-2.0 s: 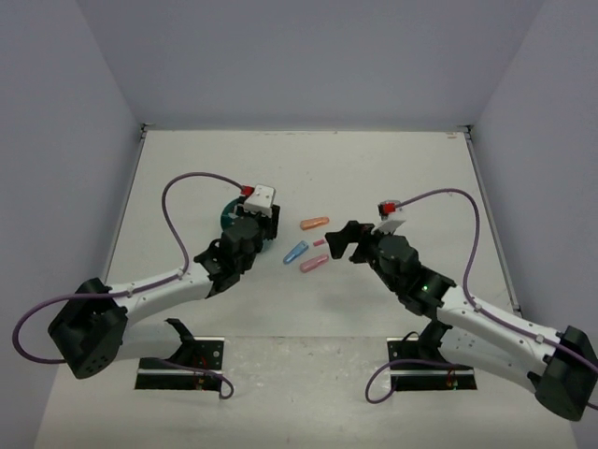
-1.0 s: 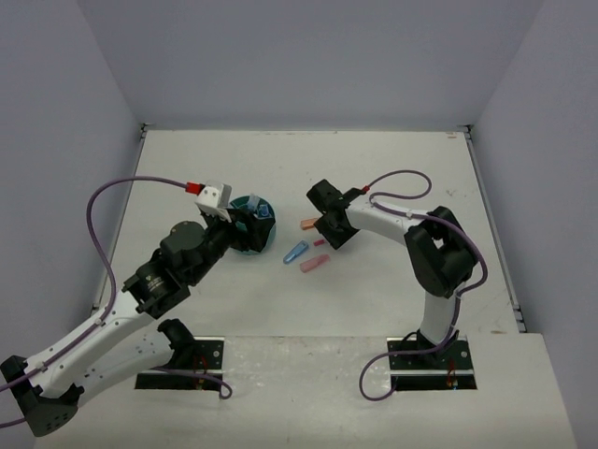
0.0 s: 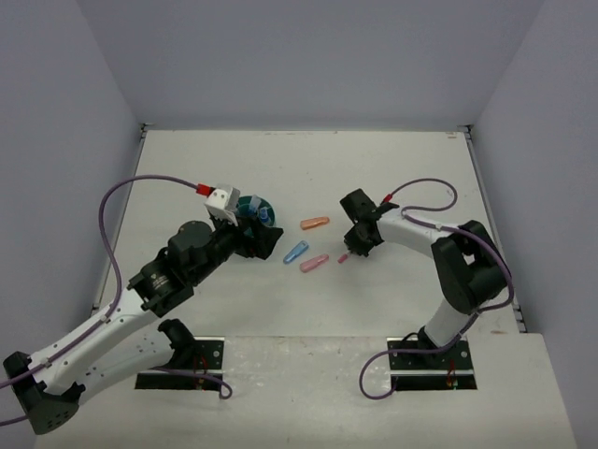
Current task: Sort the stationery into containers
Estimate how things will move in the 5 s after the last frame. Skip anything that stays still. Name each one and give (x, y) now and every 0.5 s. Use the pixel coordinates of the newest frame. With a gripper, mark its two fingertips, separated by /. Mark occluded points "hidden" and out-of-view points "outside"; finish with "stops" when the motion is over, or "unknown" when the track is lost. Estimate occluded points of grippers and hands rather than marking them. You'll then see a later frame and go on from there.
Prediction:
white marker with pink cap: (354, 248) (347, 232) (328, 264) (324, 264) (260, 208) hidden hidden (233, 222) stops
robot's left gripper: (254, 220)/(281, 229) (300, 223)/(318, 240) (326, 235)/(326, 255) (329, 247)/(329, 248) (251, 185)/(252, 185) (215, 204)/(216, 204) (222, 208)/(223, 208) (220, 215)/(232, 209) (216, 211)/(230, 205) (200, 201)/(206, 195) (212, 208)/(219, 200)
robot's right gripper: (352, 248)/(353, 250) (332, 244)/(333, 243) (326, 268)/(326, 265) (322, 269)/(323, 265) (336, 238)/(359, 224) (338, 238)/(362, 226) (336, 242)/(360, 231) (331, 244)/(355, 233) (321, 248)/(346, 241) stops

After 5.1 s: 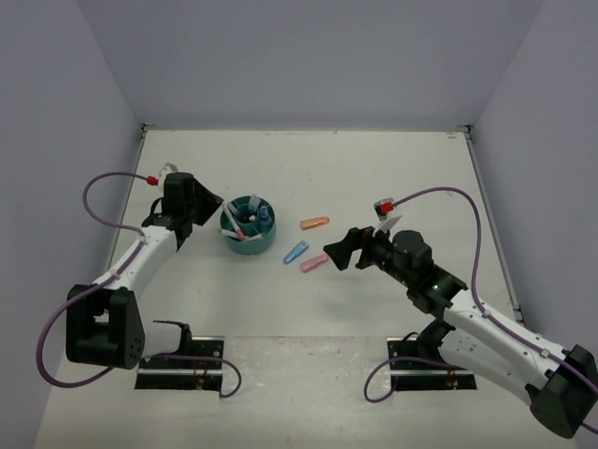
robot's left gripper: (212, 208)/(220, 200) (216, 208)/(224, 199) (220, 210)/(227, 202) (225, 213)/(231, 206) (229, 212)/(230, 210) (222, 197)/(224, 195) (231, 199)/(234, 198) (218, 201)/(220, 201) (219, 203)/(221, 203) (226, 211)/(228, 211) (229, 217)/(231, 217)

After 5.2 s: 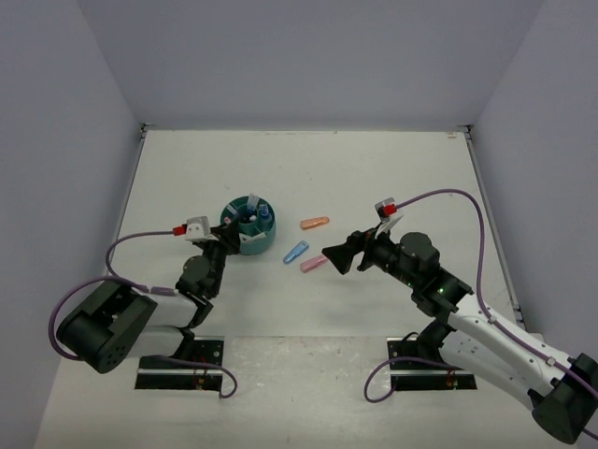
pink translucent utility knife: (314, 263) (314, 263) (314, 263) (314, 263) (314, 263) (316, 263) (320, 268) (305, 269) (295, 264) (296, 261) (281, 241)
robot's left gripper: (230, 219)/(236, 218) (211, 204)/(231, 204) (216, 189)/(244, 175) (188, 232)/(215, 211) (184, 240)/(211, 218) (189, 246)/(217, 226) (203, 245)/(232, 228) (245, 239)/(269, 233) (277, 245)/(289, 242) (284, 244)/(290, 243) (289, 243)/(290, 243)
robot's right gripper: (323, 250)/(346, 238) (322, 249)/(346, 239) (322, 248)/(346, 252) (311, 248)/(331, 255) (318, 257)/(329, 262) (314, 259)/(324, 263) (319, 262)/(325, 264) (299, 268)/(304, 266) (291, 263)/(296, 257) (290, 259)/(295, 254) (283, 260)/(297, 247)

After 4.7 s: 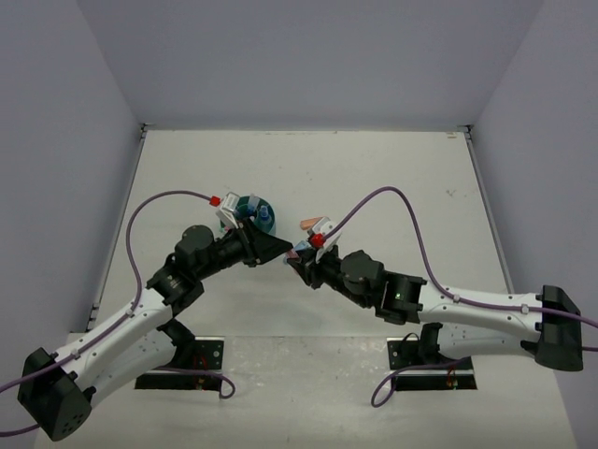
pink translucent utility knife: (296, 261) (274, 231) (197, 188) (213, 193) (222, 208) (228, 222) (231, 223) (231, 223) (231, 223) (231, 223) hidden
orange translucent utility knife: (315, 223) (315, 223) (315, 223) (315, 223) (315, 223) (315, 223) (315, 223) (318, 224) (318, 227) (296, 234) (284, 265)
robot's left gripper: (286, 245)/(291, 244) (278, 228)/(279, 228) (175, 167)/(176, 166) (209, 184)/(209, 184) (213, 196)/(221, 195) (199, 192)/(224, 187) (180, 197)/(210, 194) (190, 215)/(219, 215) (192, 218)/(221, 220) (241, 222)/(251, 242) (277, 242)/(274, 269)
robot's right gripper: (289, 258)/(294, 253) (279, 260)/(308, 238) (323, 235)/(355, 226) (327, 236)/(358, 226) (326, 236)/(357, 226) (313, 232)/(346, 232) (304, 214)/(326, 226) (308, 223)/(326, 234) (323, 233)/(324, 234) (295, 243)/(295, 242) (283, 273)/(282, 271)

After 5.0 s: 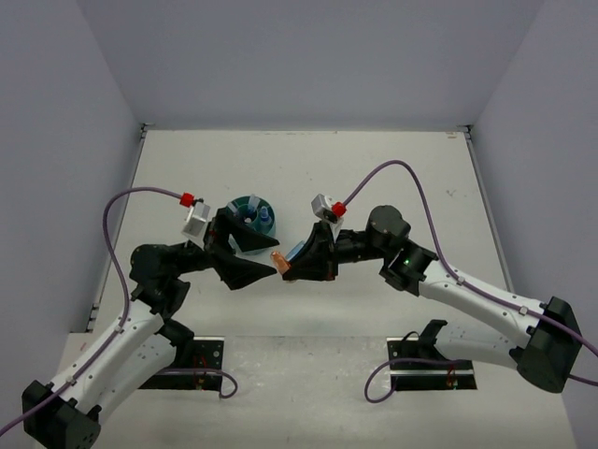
orange translucent utility knife: (283, 267) (284, 266) (244, 200) (196, 177) (221, 197) (226, 213) (228, 216) (230, 218) stops
blue translucent utility knife: (295, 252) (295, 252) (295, 252) (295, 252) (295, 252) (295, 252) (295, 252) (295, 252) (293, 252) (288, 253) (282, 255)
robot's left gripper: (278, 241)/(275, 267) (284, 248)/(284, 252) (278, 203)/(280, 205) (185, 161)/(188, 160) (211, 184)/(213, 183) (215, 196)/(222, 195) (194, 191)/(218, 184) (158, 200)/(191, 198) (169, 221)/(203, 217) (190, 220)/(221, 221) (252, 238)/(264, 250)
robot's right gripper: (283, 273)/(282, 271) (282, 272)/(282, 271) (288, 264)/(296, 235) (318, 251)/(340, 229) (321, 256)/(341, 232) (321, 256)/(342, 233) (300, 231)/(330, 234) (295, 245)/(314, 255) (294, 252)/(305, 258) (308, 264)/(314, 265) (284, 263)/(289, 258)

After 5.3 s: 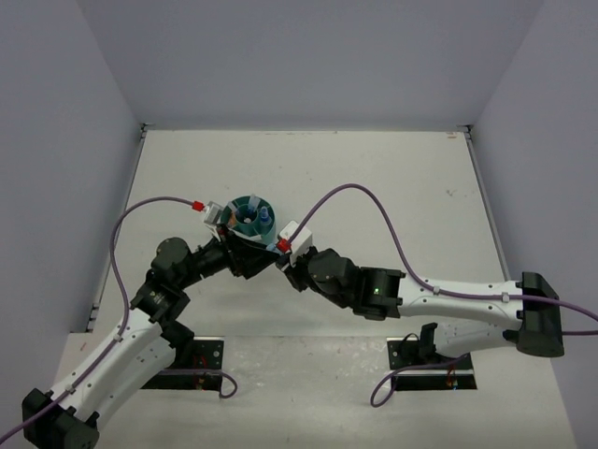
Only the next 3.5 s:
blue translucent utility knife: (278, 255) (252, 226) (226, 198) (221, 205) (225, 212) (229, 216) stops
robot's left gripper: (268, 246)/(278, 254) (279, 249)/(280, 249) (214, 188)/(215, 187) (210, 191)/(211, 191) (220, 206)/(225, 205) (206, 203)/(231, 196) (166, 201)/(202, 194) (145, 228)/(182, 219)
robot's right gripper: (278, 262)/(283, 256) (279, 261)/(287, 252) (311, 249)/(343, 232) (317, 260)/(346, 240) (316, 261)/(345, 240) (318, 256)/(348, 238) (388, 223)/(424, 225) (410, 241)/(446, 245)

